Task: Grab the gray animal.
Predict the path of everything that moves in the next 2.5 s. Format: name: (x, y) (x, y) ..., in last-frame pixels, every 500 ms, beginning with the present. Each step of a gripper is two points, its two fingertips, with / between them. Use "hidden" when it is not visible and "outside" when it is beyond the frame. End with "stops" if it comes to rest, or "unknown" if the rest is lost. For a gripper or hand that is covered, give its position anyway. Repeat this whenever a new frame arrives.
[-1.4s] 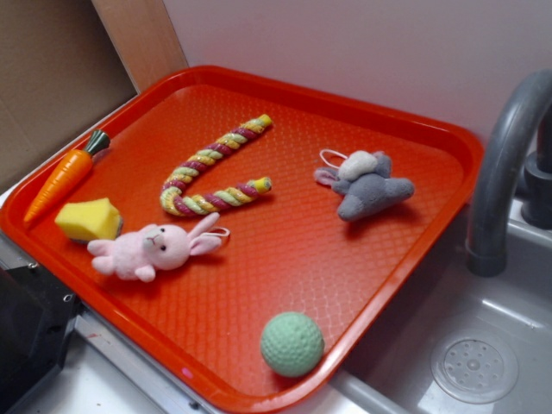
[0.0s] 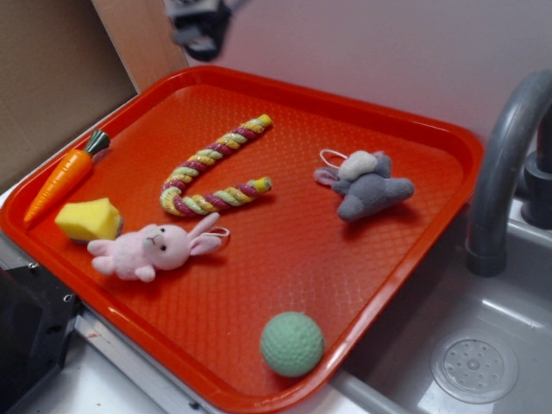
gray plush animal: (365, 185) (365, 185) (368, 185) (378, 184) (348, 152) (252, 77)
robot's right gripper: outside/(235, 45) (345, 77)/(317, 132) (374, 157)/(339, 202) (389, 176)/(364, 214) (355, 168)/(352, 203) (249, 74)/(275, 97)

